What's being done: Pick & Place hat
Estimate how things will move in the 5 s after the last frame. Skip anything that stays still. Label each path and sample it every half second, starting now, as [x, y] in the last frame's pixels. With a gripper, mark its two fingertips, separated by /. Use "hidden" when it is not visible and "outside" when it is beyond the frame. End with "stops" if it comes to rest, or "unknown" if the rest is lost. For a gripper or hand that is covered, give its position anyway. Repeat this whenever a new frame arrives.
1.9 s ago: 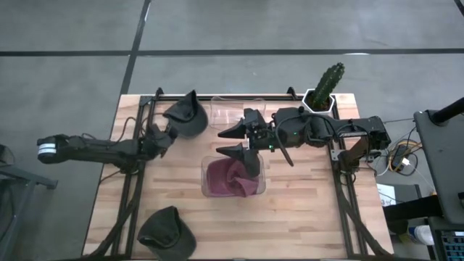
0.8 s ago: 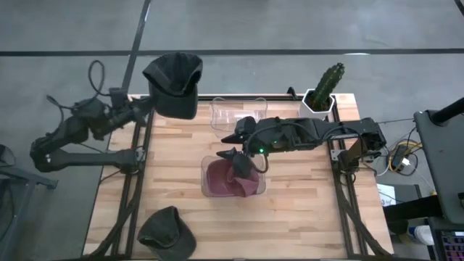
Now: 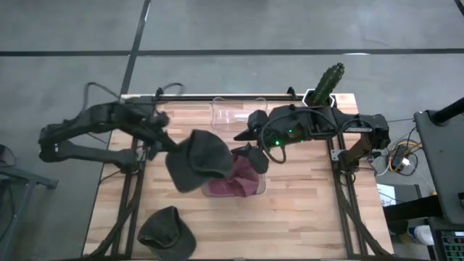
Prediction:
dark baseball cap: [199, 159] [211, 174] [217, 178] [218, 180] [220, 182] [222, 183] [228, 166] [237, 136] [243, 113] [243, 111] [241, 115]
robot's left gripper: [181, 148]/[181, 148] [195, 158]/[195, 159] [202, 164]/[202, 164] [205, 165]/[205, 165] [205, 165]/[204, 165] [205, 159]/[205, 161] [199, 144]/[199, 149] [190, 136]/[190, 142] [191, 131]/[191, 136] [191, 126]/[192, 131] [190, 127]/[192, 132]
robot's right gripper: [231, 151]/[234, 140] [223, 144]/[226, 134] [214, 150]/[217, 142] [210, 164]/[213, 155] [209, 165]/[209, 164] [212, 165]/[212, 165] [219, 151]/[219, 150] [228, 119]/[229, 119] [236, 92]/[236, 92] [236, 96]/[236, 96] [234, 102]/[234, 102]

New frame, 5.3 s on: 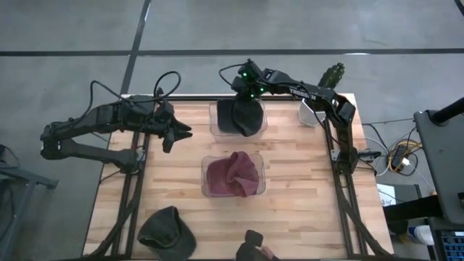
dark baseball cap: [167, 234] [167, 234] [167, 234] [167, 234] [167, 234] [167, 234] [167, 234] [167, 234] [167, 235] [168, 238] [174, 218]
robot's left gripper: [190, 127]/[192, 132] [189, 129]/[190, 134] [189, 143]/[189, 148] [185, 163]/[184, 168] [181, 170]/[180, 175] [183, 190]/[180, 195] [183, 213]/[180, 218] [185, 221]/[181, 226] [184, 224]/[180, 229] [182, 226]/[182, 226] [175, 215]/[175, 215]
robot's right gripper: [232, 102]/[233, 100] [232, 106]/[235, 97] [218, 113]/[222, 105] [206, 142]/[208, 133] [204, 152]/[207, 143] [202, 159]/[205, 150] [202, 161]/[205, 153] [204, 174]/[206, 164] [203, 174]/[206, 164] [203, 171]/[205, 161] [201, 167]/[204, 157]

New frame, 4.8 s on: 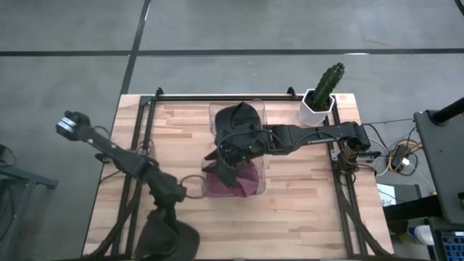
dark baseball cap: [167, 240] [185, 184] [186, 132] [169, 103] [167, 101] [165, 98] [164, 96] [164, 95] [170, 95] [194, 105] [226, 110]
robot's left gripper: [175, 224]/[175, 224] [184, 183]/[184, 183] [166, 120]/[166, 120] [151, 103]/[151, 103] [151, 103]/[151, 103] [151, 103]/[151, 103] [152, 103]/[152, 103] [149, 100]/[150, 101] [143, 94]/[146, 98] [147, 98]/[150, 103] [148, 99]/[151, 104]
robot's right gripper: [203, 170]/[205, 160] [201, 154]/[202, 143] [209, 109]/[216, 99] [201, 106]/[212, 100] [187, 109]/[197, 103] [183, 106]/[193, 100] [183, 100]/[191, 96] [184, 100]/[184, 99] [190, 96]/[190, 96] [208, 96]/[208, 96] [232, 98]/[232, 98]

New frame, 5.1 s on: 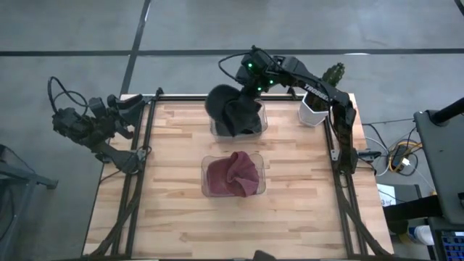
dark baseball cap: [233, 109] [240, 115] [240, 121] stops
robot's left gripper: [148, 99]/[151, 104] [148, 99]/[151, 103] [147, 98]/[151, 102] [147, 98]/[151, 102] [148, 99]/[152, 103] [163, 118]/[163, 118] [174, 153]/[174, 153] [163, 149]/[163, 149] [163, 148]/[163, 148] [168, 148]/[168, 148] [171, 150]/[171, 150]
robot's right gripper: [237, 97]/[237, 97] [242, 101]/[242, 101] [239, 110]/[239, 110] [236, 115]/[236, 109] [232, 113]/[235, 103] [207, 135]/[207, 135] [185, 153]/[185, 153] [175, 163]/[175, 163] [231, 146]/[231, 146] [263, 159]/[263, 159] [274, 161]/[274, 161]

